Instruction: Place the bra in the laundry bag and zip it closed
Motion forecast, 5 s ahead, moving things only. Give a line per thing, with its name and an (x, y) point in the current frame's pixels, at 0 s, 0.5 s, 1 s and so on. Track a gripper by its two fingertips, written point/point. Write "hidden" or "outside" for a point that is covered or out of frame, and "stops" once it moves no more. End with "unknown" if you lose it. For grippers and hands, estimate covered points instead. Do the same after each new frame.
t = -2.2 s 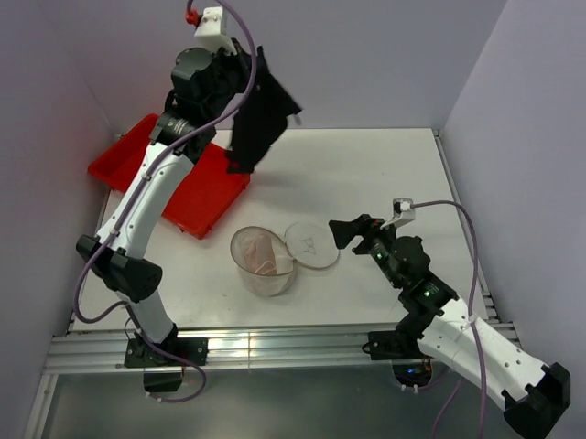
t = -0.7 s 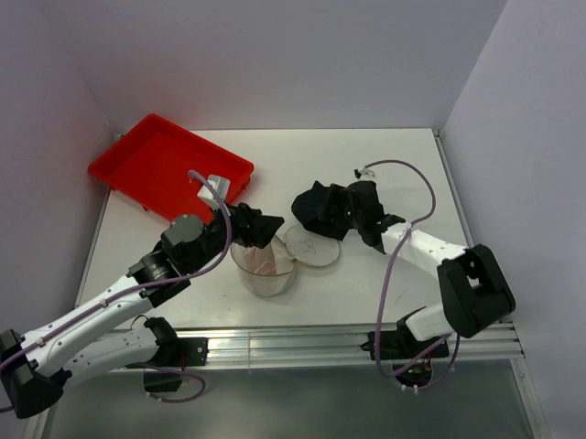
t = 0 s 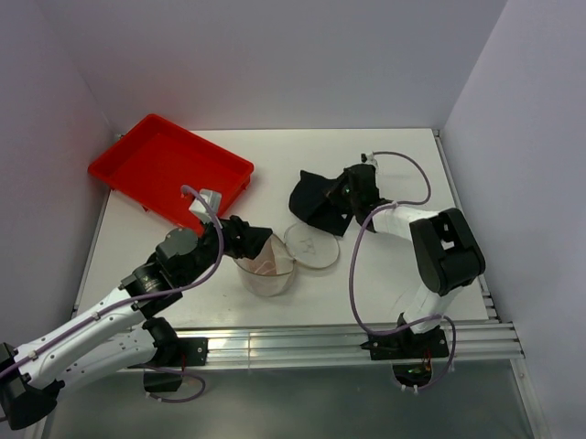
black bra: (320, 202) (311, 153) (307, 185) (306, 196) (305, 194) (304, 193) (300, 194) (299, 196) (296, 204) (279, 252) (291, 261)
robot's left gripper: (248, 223)/(270, 229) (251, 215)/(276, 223) (257, 208)/(278, 227) (278, 207)/(295, 228) (286, 212)/(296, 229) (268, 205)/(287, 229) (281, 210)/(295, 230) (287, 216)/(291, 221) (285, 219)/(285, 219) (286, 214)/(286, 214) (298, 237)/(298, 237)
robot's right gripper: (325, 188)/(325, 188) (333, 134)/(333, 134) (343, 151)/(343, 151) (337, 157)/(337, 157) (332, 154)/(332, 154) (336, 160)/(336, 160) (330, 158)/(330, 158) (330, 155)/(330, 155) (330, 164)/(332, 162) (332, 203)/(349, 175) (304, 248)/(306, 208)

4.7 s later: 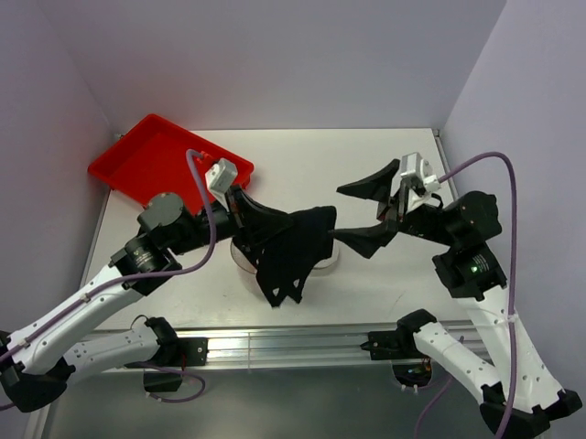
black bra: (289, 250) (291, 267) (302, 262) (285, 263) (289, 237) (302, 225) (294, 236) (283, 238) (277, 253) (274, 258) (273, 249)
white mesh laundry bag: (279, 257) (279, 257) (279, 257) (279, 257) (279, 257) (279, 257) (282, 256) (285, 256) (287, 257) (292, 257) (285, 245)
robot's left gripper: (292, 220)/(292, 220) (297, 242)/(297, 242) (302, 242)/(302, 242) (300, 238)/(300, 238) (254, 190)/(268, 206) (220, 237)/(239, 235) (236, 239)/(237, 239) (242, 236)/(242, 236) (247, 234)/(247, 234) (252, 234)/(252, 234) (255, 243)/(255, 243)
robot's right gripper: (327, 227)/(335, 188) (299, 252)/(300, 214) (292, 269)/(293, 232) (286, 266)/(287, 244) (287, 244)/(287, 243) (296, 231)/(296, 230) (293, 245)/(293, 244) (279, 242)/(279, 242) (270, 263)/(271, 262) (267, 264)/(268, 263) (265, 235)/(265, 235)

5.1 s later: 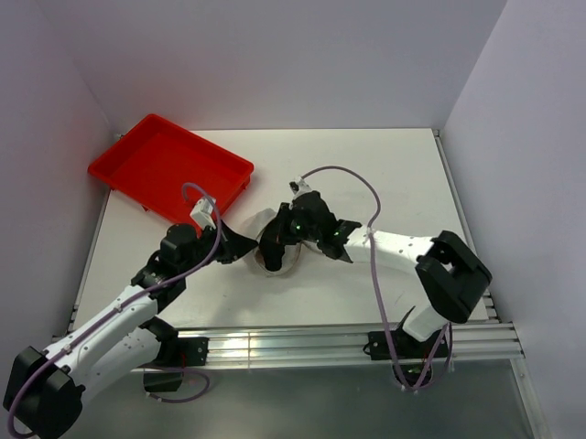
black bra: (273, 247) (277, 238) (276, 241) (275, 241) (273, 241) (288, 247) (296, 257) hidden hidden hidden hidden
white mesh laundry bag: (283, 242) (279, 241) (277, 241) (279, 238) (285, 232) (291, 230) (291, 245) (277, 252) stops
robot's left gripper: (257, 242)/(257, 242) (253, 237)/(253, 237) (252, 239)/(252, 239) (252, 240)/(252, 240) (248, 233)/(248, 233) (251, 224)/(251, 224) (259, 225)/(259, 225) stops
robot's right gripper: (264, 235)/(265, 235) (265, 232)/(291, 233) (303, 221)/(328, 227) (309, 223)/(326, 237) (327, 203)/(327, 203) (335, 221)/(335, 221) (317, 228)/(317, 227) (272, 277)/(292, 252) (291, 244)/(316, 235) (299, 237)/(317, 238) (309, 237)/(309, 237)

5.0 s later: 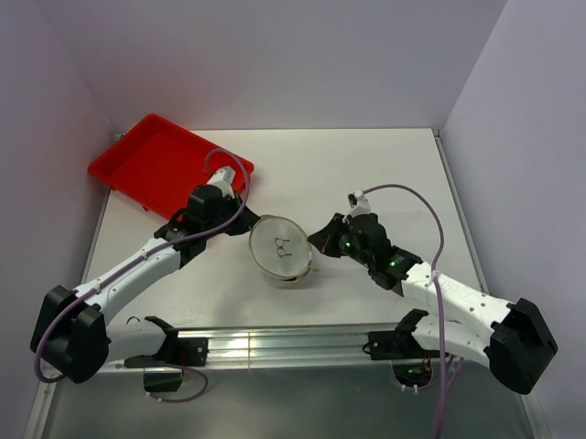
white mesh laundry bag: (281, 251) (285, 233) (282, 233) (279, 234) (279, 234) (279, 234) (280, 234) (281, 232) (278, 231) (276, 237) (280, 237)
robot's left gripper: (260, 219)/(260, 219) (252, 197)/(265, 195) (246, 234)/(255, 233) (276, 281)/(289, 278) (296, 278)/(308, 275) (300, 266)/(311, 263) (302, 261)/(307, 259) (299, 264)/(300, 264) (271, 263)/(272, 263) (282, 266)/(283, 266) (301, 262)/(302, 262)
robot's right gripper: (309, 238)/(309, 238) (320, 232)/(320, 232) (316, 227)/(316, 227) (308, 227)/(318, 231) (301, 233)/(318, 239) (301, 238)/(310, 241) (306, 241)/(308, 241) (308, 240)/(308, 240) (308, 228)/(308, 228) (298, 209)/(319, 210) (302, 248)/(313, 249)

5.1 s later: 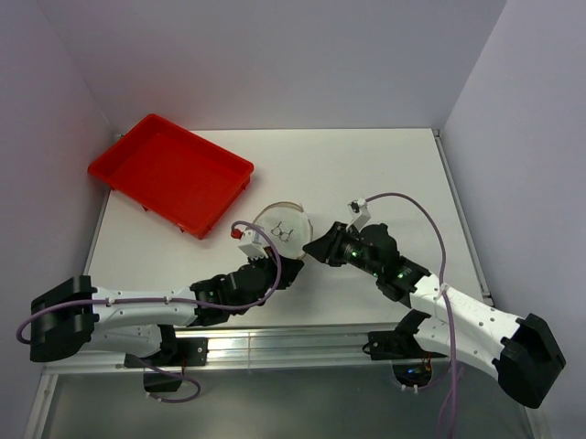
white mesh laundry bag: (281, 237) (279, 236) (280, 237) (285, 238) (289, 239) (284, 243) (286, 249) (292, 249) (292, 249) (288, 248) (281, 246)
robot's left gripper: (301, 262)/(302, 262) (284, 263)/(285, 263) (265, 261)/(266, 261) (287, 262)/(287, 261) (294, 262)/(295, 262) (280, 261)/(281, 261) (274, 263)/(274, 263) (290, 260)/(291, 260) (290, 259)/(291, 259) (291, 261)/(291, 261) (260, 259)/(261, 259)
robot's right gripper: (303, 247)/(307, 247) (313, 233)/(313, 233) (304, 213)/(304, 213) (310, 236)/(326, 237) (303, 255)/(311, 256) (322, 233)/(322, 233) (315, 203)/(328, 206) (306, 250)/(323, 251) (308, 249)/(325, 253) (310, 253)/(310, 253) (317, 234)/(317, 234)

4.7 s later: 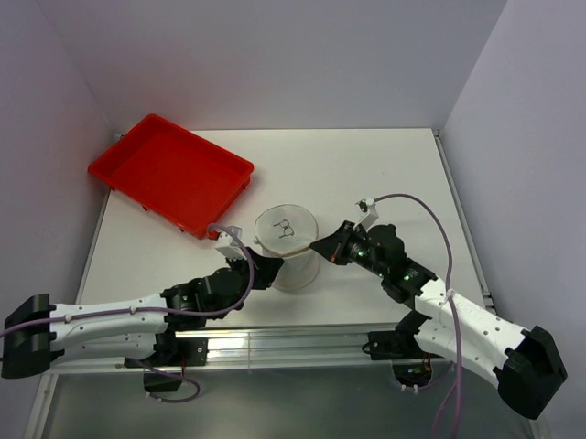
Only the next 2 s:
white mesh laundry bag: (287, 247) (277, 245) (278, 233) stops
robot's left gripper: (281, 259)/(282, 259) (251, 260)/(252, 260) (247, 260)/(258, 258) (227, 241)/(252, 238) (208, 242)/(234, 239)
robot's right gripper: (313, 244)/(313, 244) (307, 230)/(307, 230) (305, 211)/(310, 212) (316, 197)/(340, 199) (366, 209)/(393, 211)

